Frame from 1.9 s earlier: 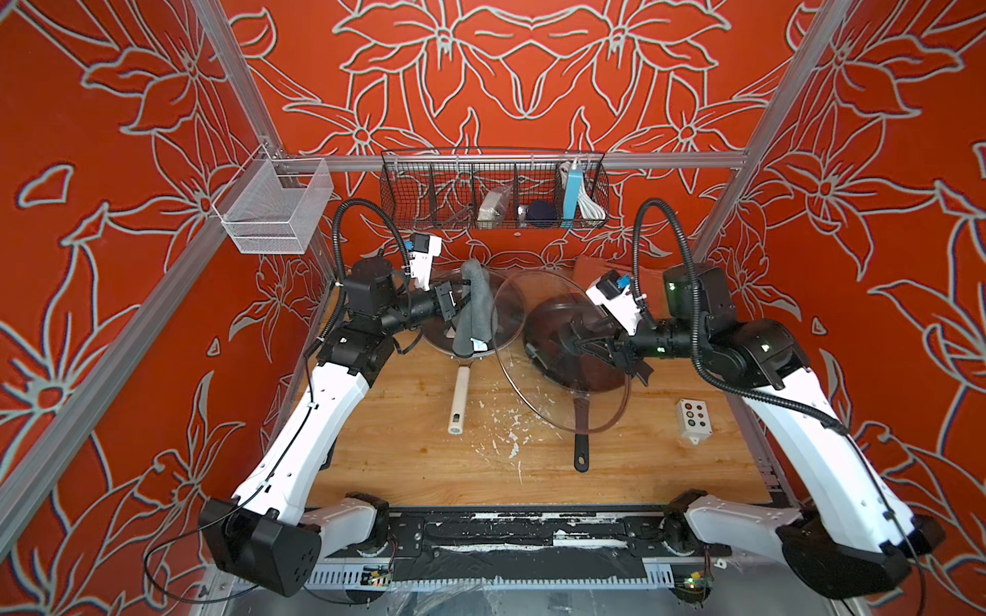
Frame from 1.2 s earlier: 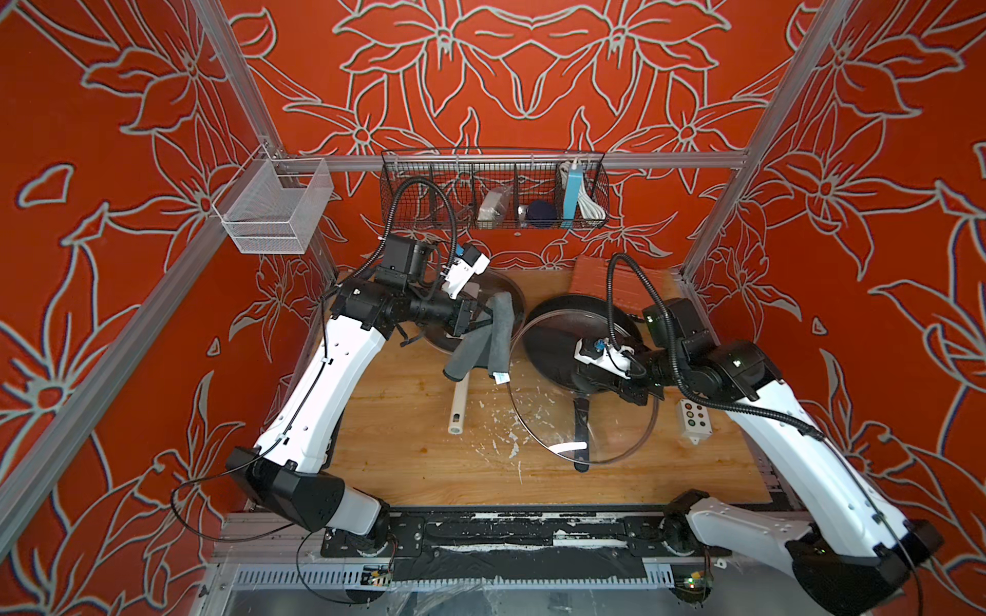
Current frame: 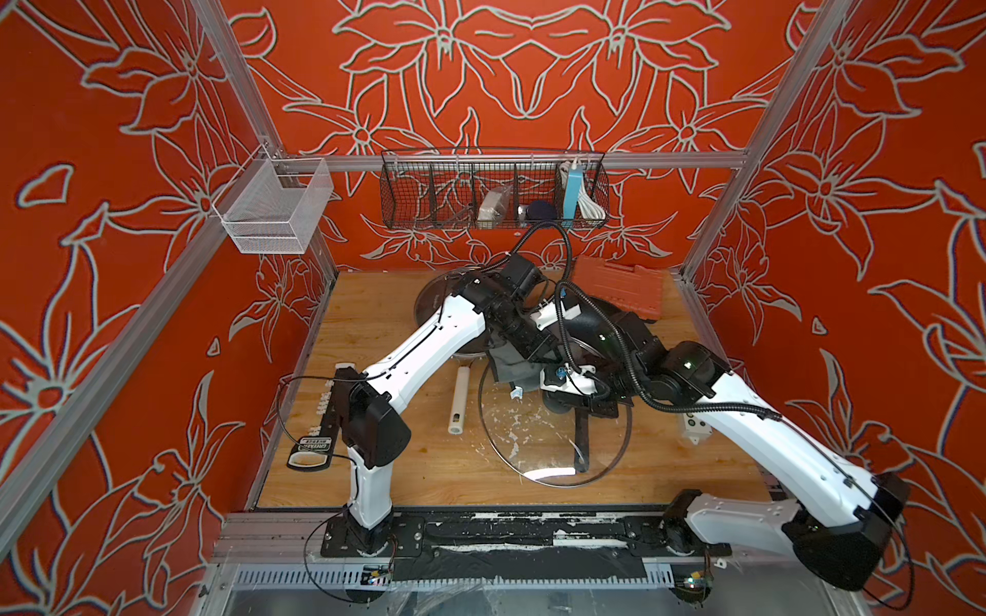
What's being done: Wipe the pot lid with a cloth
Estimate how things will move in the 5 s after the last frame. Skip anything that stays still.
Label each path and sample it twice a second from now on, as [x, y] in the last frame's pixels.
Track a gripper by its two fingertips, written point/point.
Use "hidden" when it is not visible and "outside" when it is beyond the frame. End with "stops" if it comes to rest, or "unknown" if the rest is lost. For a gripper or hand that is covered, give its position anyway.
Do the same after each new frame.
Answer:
glass pot lid with dark handle: [555, 411] [552, 413] [551, 415] [555, 416] [562, 415] [563, 418] [560, 417] [561, 403] [568, 395] [569, 388] [564, 385]
grey cloth: [524, 359] [543, 364] [553, 363] [538, 352] [523, 351] [553, 359] [558, 357] [538, 345] [519, 346] [543, 339] [539, 338]
left gripper: [549, 353]/[542, 359] [561, 357]/[554, 363] [567, 357]/[560, 363] [558, 351]/[552, 358] [547, 352]/[541, 360] [571, 354]/[564, 360] [576, 352]/[569, 359] [560, 345]/[554, 353] [541, 348]/[534, 357] [570, 332]/[564, 340] [565, 331]/[557, 339]
right gripper: [556, 394]/[559, 407] [553, 396]/[556, 408] [552, 398]/[555, 410] [556, 398]/[559, 410] [563, 396]/[566, 408] [563, 401]/[566, 413] [561, 400]/[564, 413] [562, 386]/[563, 399] [567, 378]/[567, 390] stops

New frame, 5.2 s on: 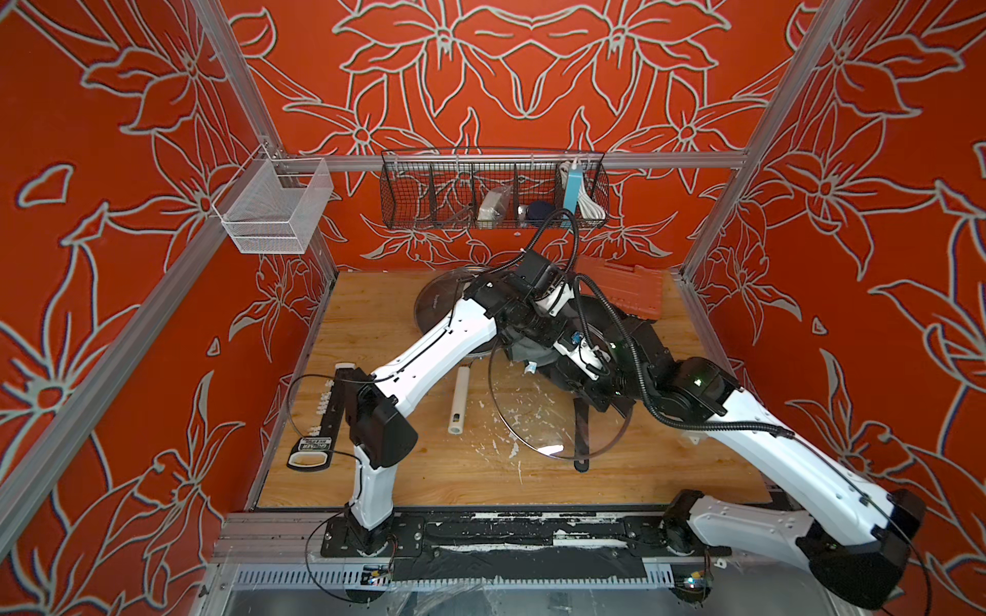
glass pot lid with dark handle: [562, 383] [570, 373] [575, 372] [572, 376] [566, 373] [562, 355] [559, 341] [558, 346] [558, 352] [563, 346] [566, 334]
grey cloth: [538, 337] [516, 347] [531, 340] [542, 334] [529, 340] [518, 356] [519, 365] [520, 354] [520, 343] [520, 362] [521, 377]
left gripper: [562, 331]/[555, 339] [535, 342]/[528, 349] [555, 328]/[547, 335] [565, 323]/[557, 330] [549, 330]/[542, 337] [534, 343]/[526, 351] [534, 348]/[526, 356] [537, 336]/[529, 343] [540, 324]/[532, 331] [538, 342]/[531, 349] [537, 357]/[529, 365]
right gripper: [564, 370]/[564, 382] [570, 361]/[570, 374] [575, 360]/[575, 373] [573, 364]/[573, 376] [568, 362]/[569, 374] [566, 348]/[568, 361] [565, 339]/[567, 352] [563, 344]/[565, 357] [561, 349]/[564, 361] [563, 345]/[566, 357] [565, 334]/[566, 347]

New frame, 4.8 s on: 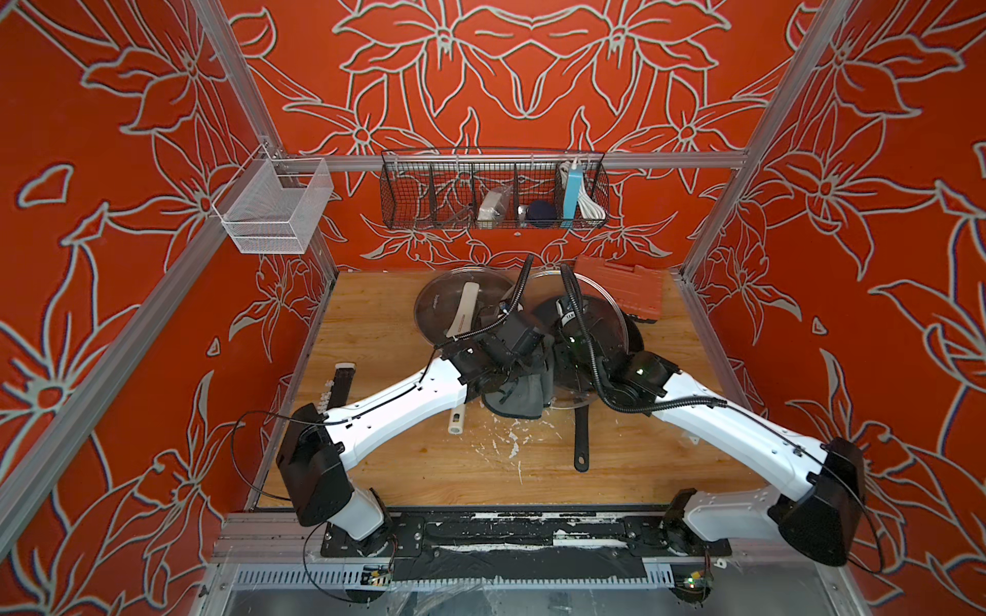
glass pot lid with dark handle: [567, 339] [565, 328] [564, 334] [567, 337] [579, 319] [590, 314] [593, 323] [589, 329] [584, 333] [582, 338] [582, 341]
grey cloth: [519, 382] [522, 371] [524, 319] [517, 351] [510, 397] [507, 424] stops
left gripper: [536, 362]/[528, 370] [538, 351]/[530, 359] [533, 293]/[527, 300] [526, 326]/[520, 333] [519, 377]/[513, 385] [521, 408]/[515, 415] [533, 411]/[527, 425] [534, 401]/[523, 428] [515, 403]/[497, 438] [499, 410]/[480, 448] [494, 408]/[476, 450]
right gripper: [565, 339]/[567, 351] [564, 330]/[565, 342] [564, 336]/[565, 348] [565, 339]/[567, 351] [573, 322]/[580, 328] [582, 317]/[593, 318] [585, 323]/[596, 323] [581, 326]/[593, 326] [578, 327]/[590, 327] stops

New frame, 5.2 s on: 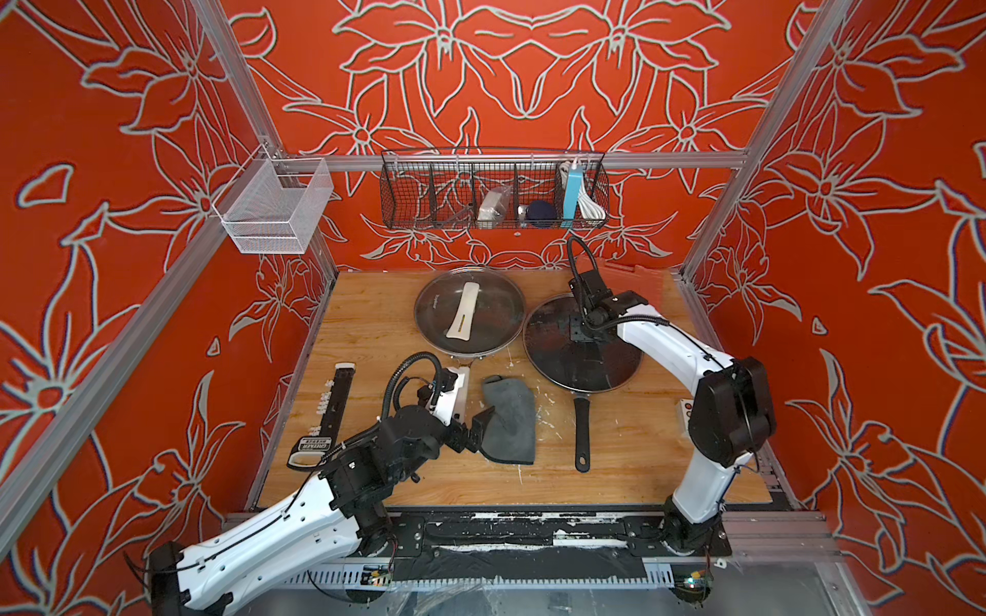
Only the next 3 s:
left gripper: [493, 407]/[475, 450] [492, 404]/[475, 447] [451, 383]/[446, 420] [408, 362]/[416, 391] [411, 367]/[417, 395] [416, 363]/[420, 390] [419, 360]/[422, 387]
right gripper: [573, 334]/[590, 334] [563, 327]/[587, 327] [589, 355]/[609, 352] [617, 385]/[632, 379] [614, 391]/[627, 386] [624, 381]/[636, 377] [630, 374]/[642, 371]

